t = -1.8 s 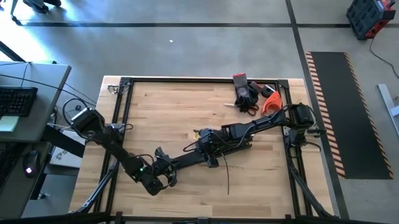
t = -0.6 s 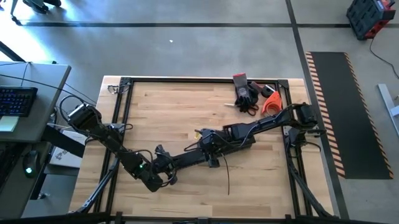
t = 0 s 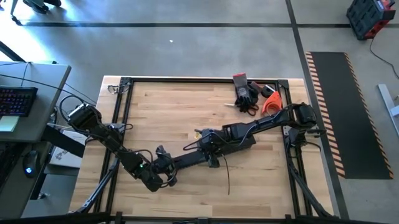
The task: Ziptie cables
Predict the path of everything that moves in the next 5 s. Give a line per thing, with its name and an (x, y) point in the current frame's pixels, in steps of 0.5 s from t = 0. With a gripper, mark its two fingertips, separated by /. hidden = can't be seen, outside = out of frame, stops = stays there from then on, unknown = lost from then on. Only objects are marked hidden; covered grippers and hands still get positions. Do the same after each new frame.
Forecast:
robot's left gripper: (183, 161)/(183, 161) (183, 163)/(183, 163) (183, 164)/(183, 164) (185, 167)/(185, 167) (183, 167)/(183, 167) (189, 167)/(189, 167) (195, 157)/(195, 157) (193, 159)/(193, 159) (193, 160)/(193, 160) (192, 163)/(192, 163) (192, 159)/(192, 159)
robot's right gripper: (199, 160)/(198, 152) (199, 161)/(197, 153) (200, 161)/(197, 153) (200, 162)/(198, 154) (202, 163)/(200, 155) (203, 163)/(200, 155) (203, 163)/(201, 155) (203, 162)/(201, 154) (204, 161)/(200, 150) (229, 154)/(226, 141) (248, 155)/(248, 143)

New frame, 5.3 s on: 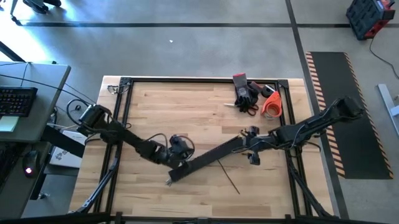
black slotted cable duct with wires: (207, 159) (199, 164) (198, 166) (196, 170) (197, 173) (198, 176) (197, 179) (196, 179) (193, 175) stops
black zip tie: (224, 170) (216, 175) (216, 177) (215, 179) (216, 180) (218, 180) (217, 181) (216, 182) (213, 183) stops
robot's left gripper: (195, 151)/(195, 151) (202, 153)/(202, 153) (203, 154)/(203, 154) (206, 156)/(206, 156) (209, 156)/(209, 156) (209, 150)/(209, 150) (214, 155)/(215, 157) (222, 147)/(225, 158) (217, 143)/(221, 154) (218, 144)/(223, 155) (220, 148)/(224, 160)
robot's right gripper: (241, 154)/(242, 142) (237, 157)/(236, 146) (235, 157)/(234, 147) (230, 155)/(229, 149) (228, 150)/(228, 148) (228, 148)/(228, 147) (226, 151)/(227, 150) (226, 151)/(226, 151) (227, 154)/(227, 154) (227, 155)/(227, 155) (226, 154)/(227, 148)

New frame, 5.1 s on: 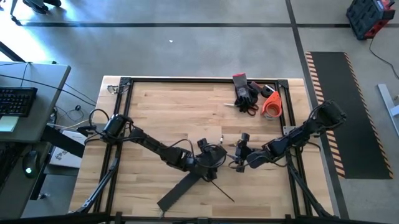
black slotted cable duct with wires: (193, 176) (192, 176) (192, 175) (190, 176) (189, 177) (188, 178) (192, 180) (191, 180) (191, 179) (185, 161) (182, 163)
black zip tie: (213, 183) (212, 181) (211, 179) (210, 182) (209, 183) (207, 183) (211, 183) (211, 183) (211, 182) (201, 176) (199, 180)
robot's left gripper: (220, 149)/(224, 161) (216, 146)/(220, 157) (213, 145)/(218, 155) (214, 147)/(218, 158) (215, 150)/(218, 162) (191, 146)/(195, 153) (201, 155)/(204, 161) (204, 155)/(206, 161) (204, 154)/(206, 160) (201, 148)/(203, 155) (199, 163)/(200, 169)
robot's right gripper: (226, 154)/(227, 146) (224, 153)/(226, 144) (224, 155)/(225, 146) (223, 161)/(222, 151) (223, 161)/(216, 148) (217, 164)/(212, 150) (214, 162)/(210, 150) (215, 161)/(212, 155) (215, 159)/(215, 159) (214, 157)/(214, 156) (212, 172)/(211, 161)

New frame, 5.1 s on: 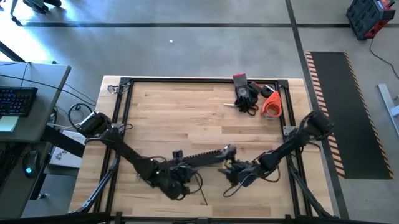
black slotted cable duct with wires: (181, 163) (180, 164) (178, 164) (177, 163) (176, 162) (176, 166) stops
black zip tie: (199, 181) (195, 181) (192, 180) (189, 179) (186, 179) (188, 183) (189, 187) (190, 187) (190, 188) (189, 188) (187, 187)
robot's left gripper: (197, 165)/(198, 170) (182, 160)/(183, 162) (198, 156)/(199, 160) (201, 154)/(203, 165) (202, 155)/(204, 166) (203, 157)/(205, 168) (203, 162)/(204, 168) (205, 163)/(206, 169) (205, 162)/(206, 166) (205, 163)/(206, 169) (204, 164)/(205, 174)
robot's right gripper: (217, 170)/(215, 158) (221, 171)/(220, 159) (212, 174)/(211, 162) (209, 172)/(209, 160) (209, 173)/(209, 161) (211, 177)/(210, 165) (211, 177)/(210, 165) (211, 176)/(210, 164) (211, 174)/(210, 164) (210, 166)/(210, 165) (210, 169)/(210, 163)

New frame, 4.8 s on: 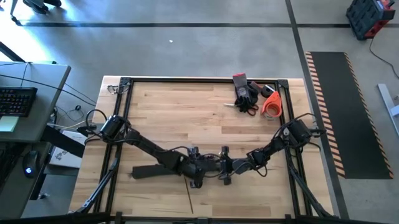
robot's left gripper: (204, 163)/(205, 173) (204, 164)/(205, 174) (204, 162)/(206, 170) (203, 158)/(205, 166) (201, 156)/(204, 163) (202, 159)/(204, 166) (201, 162)/(203, 170) stops
robot's right gripper: (210, 168)/(210, 164) (210, 169)/(210, 164) (210, 167)/(210, 166) (211, 166)/(211, 166) (211, 167)/(211, 167) (211, 171)/(210, 163) (216, 168)/(215, 156) (216, 170)/(214, 159) (210, 176)/(207, 160) (206, 174)/(205, 162) (206, 173)/(205, 164)

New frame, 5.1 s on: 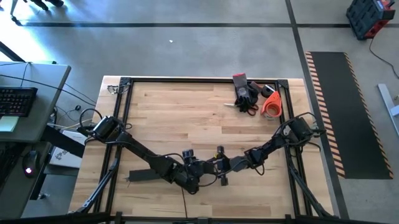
robot's left gripper: (202, 163)/(203, 171) (201, 161)/(203, 170) (201, 159)/(204, 168) (201, 160)/(203, 169) (201, 162)/(203, 171) (201, 164)/(204, 173) (203, 168)/(205, 179) (202, 170)/(205, 182) (198, 166)/(200, 179) (195, 166)/(197, 179) (192, 167)/(195, 179)

